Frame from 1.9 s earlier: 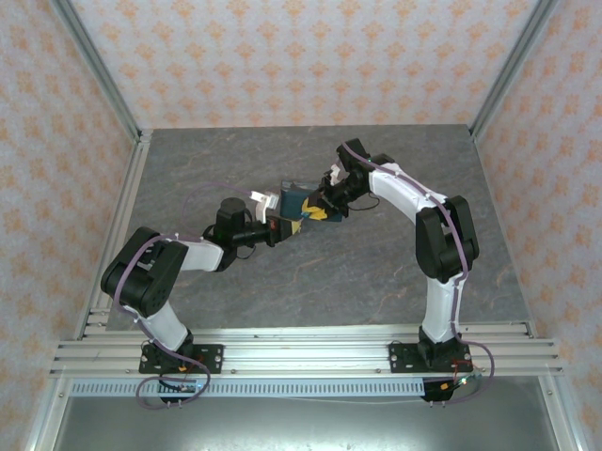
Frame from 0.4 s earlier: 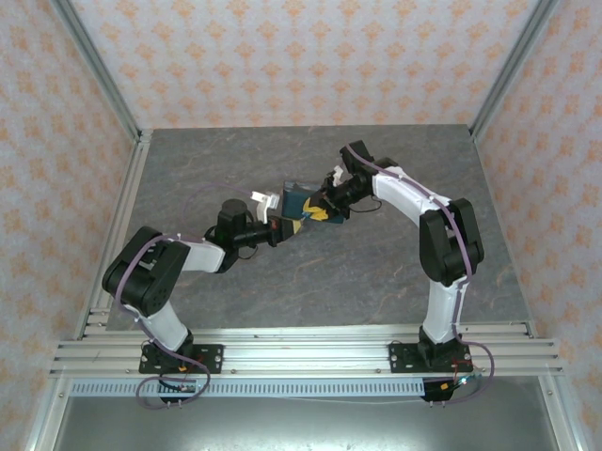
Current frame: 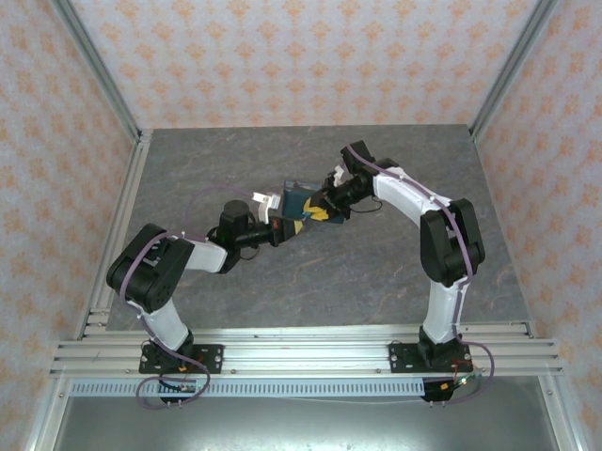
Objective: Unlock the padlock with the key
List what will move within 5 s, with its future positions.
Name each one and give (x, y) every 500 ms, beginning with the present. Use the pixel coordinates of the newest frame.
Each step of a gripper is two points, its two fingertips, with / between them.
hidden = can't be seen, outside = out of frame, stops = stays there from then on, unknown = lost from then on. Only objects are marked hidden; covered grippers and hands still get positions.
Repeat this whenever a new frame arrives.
robot's left gripper: (301, 224)/(301, 224) (301, 224)/(301, 224) (303, 222)/(303, 222) (304, 223)/(304, 223) (301, 225)/(307, 226) (289, 222)/(297, 223) (294, 225)/(300, 225) (301, 219)/(304, 219) (304, 218)/(304, 218) stops

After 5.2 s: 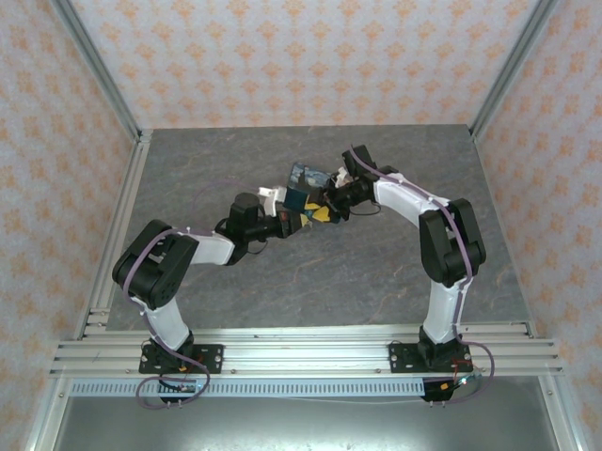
blue Starry Night tin box: (315, 195) (319, 205) (317, 206) (315, 206) (313, 207) (312, 207) (312, 207) (311, 207) (309, 206) stops
small blue padlock: (309, 214) (309, 223) (309, 233) (308, 233) (307, 234) (306, 234) (306, 234) (305, 234) (304, 233) stops
small silver key: (307, 220) (304, 228) (305, 237) (304, 238) (302, 238) (302, 239) (302, 239) (302, 240) (300, 240) stops
robot's left gripper: (306, 219)/(306, 219) (303, 228)/(303, 228) (303, 236)/(303, 236) (302, 238)/(302, 238) (301, 238)/(301, 238) (300, 239)/(300, 239) (300, 239)/(300, 239) (301, 240)/(301, 240) (300, 242)/(300, 242) (300, 242)/(300, 242) (292, 243)/(299, 242)
robot's right gripper: (306, 208)/(313, 215) (303, 218)/(312, 227) (317, 231)/(326, 240) (309, 227)/(317, 237) (307, 227)/(315, 237) (307, 233)/(315, 242) (305, 228)/(313, 236) (305, 230)/(314, 238) (302, 230)/(309, 237) (304, 232)/(306, 234) (302, 231)/(303, 232)

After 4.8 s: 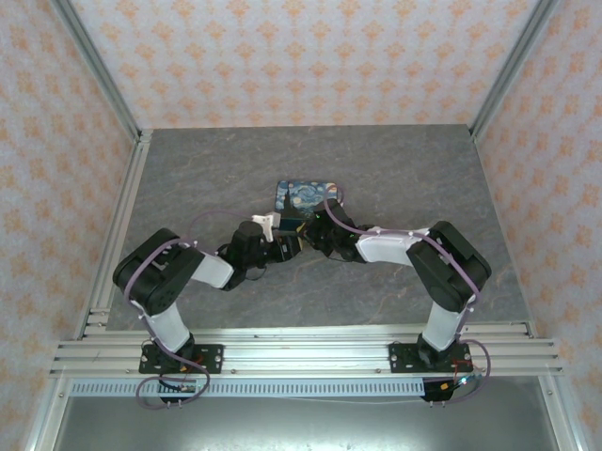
robot's left gripper: (296, 243)/(301, 242) (286, 243)/(291, 241) (288, 244)/(292, 242) (286, 238)/(291, 235) (291, 234)/(294, 230) (292, 233)/(294, 231) (291, 235)/(293, 232) (284, 237)/(287, 234) (276, 247)/(281, 245) (273, 250)/(277, 248) (272, 252)/(276, 251)

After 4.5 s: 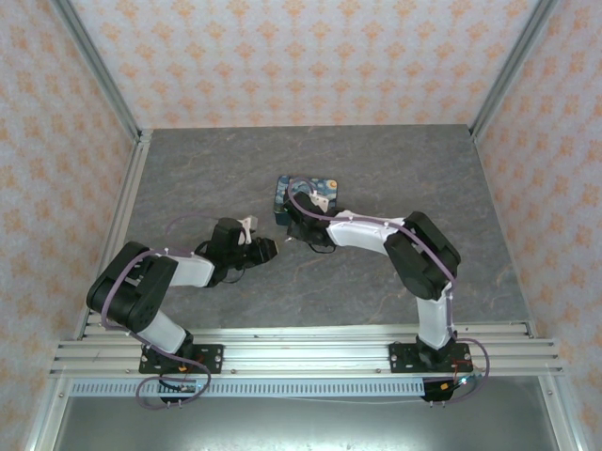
robot's left gripper: (273, 250)/(277, 248) (272, 252)/(276, 251) (270, 253)/(275, 251) (271, 245)/(278, 243) (283, 234)/(288, 232) (286, 233)/(291, 231) (290, 230)/(293, 228) (292, 230)/(292, 230) (290, 233)/(290, 233) (290, 238)/(290, 238) (291, 241)/(291, 241)
robot's right gripper: (296, 227)/(311, 230) (298, 226)/(309, 228) (299, 226)/(305, 227) (299, 224)/(303, 225) (300, 221)/(303, 223) (296, 220)/(299, 222) (295, 220)/(298, 221) (297, 219)/(299, 221) (294, 222)/(297, 224) (294, 226)/(296, 228) (294, 228)/(297, 230)

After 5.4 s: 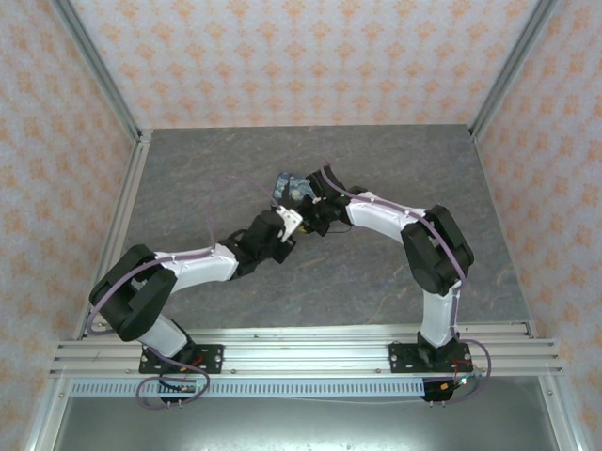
blue Starry Night tin box: (305, 201) (304, 202) (303, 203) (302, 208) (301, 212) (301, 212) (300, 212) (300, 213) (303, 210) (307, 208) (307, 208)
small blue padlock: (296, 225) (300, 226) (304, 227) (306, 232) (307, 237) (303, 240) (299, 241) (295, 242) (301, 238) (311, 232) (311, 231)
small silver key: (292, 233) (296, 234) (300, 236) (300, 239) (299, 243) (297, 246) (294, 247) (290, 248) (296, 245) (306, 240) (306, 238)
robot's left gripper: (289, 234)/(289, 234) (293, 240)/(293, 240) (294, 244)/(294, 244) (289, 251)/(289, 251) (288, 250)/(288, 250) (288, 250)/(288, 250) (288, 249)/(288, 249) (285, 245)/(292, 249) (273, 237)/(283, 241) (259, 241)/(270, 244) (257, 230)/(267, 231)
robot's right gripper: (293, 223)/(295, 225) (294, 227)/(296, 229) (293, 229)/(302, 233) (289, 220)/(302, 228) (297, 232)/(310, 240) (291, 234)/(304, 243) (294, 240)/(296, 242) (294, 241)/(294, 241) (299, 241)/(299, 241) (313, 228)/(313, 228) (310, 228)/(310, 228)

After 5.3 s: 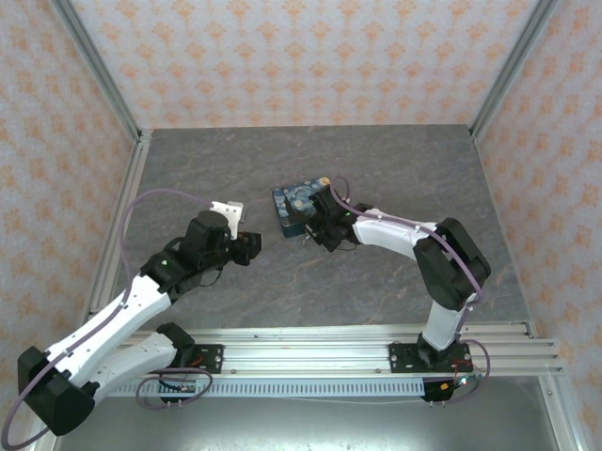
small blue padlock: (310, 233) (310, 233) (309, 228) (309, 227) (312, 223) (318, 220) (297, 243) (277, 268) stops
small silver key: (305, 241) (305, 240) (303, 233) (303, 231) (306, 227) (311, 224) (293, 252) (273, 279) stops
robot's left gripper: (249, 234)/(259, 236) (239, 243)/(249, 244) (238, 246)/(248, 248) (237, 248)/(247, 249) (235, 248)/(246, 250) (222, 221)/(258, 226) (214, 215)/(251, 214) (204, 243)/(240, 237) (201, 250)/(237, 242) (197, 215)/(234, 211) (168, 179)/(204, 173)
robot's right gripper: (312, 233)/(312, 233) (315, 231)/(315, 231) (313, 223)/(313, 223) (313, 223)/(313, 223) (319, 220)/(319, 220) (323, 212)/(323, 212) (279, 260)/(279, 260) (275, 270)/(276, 270) (282, 263)/(296, 266) (325, 196)/(355, 205) (412, 179)/(445, 195)

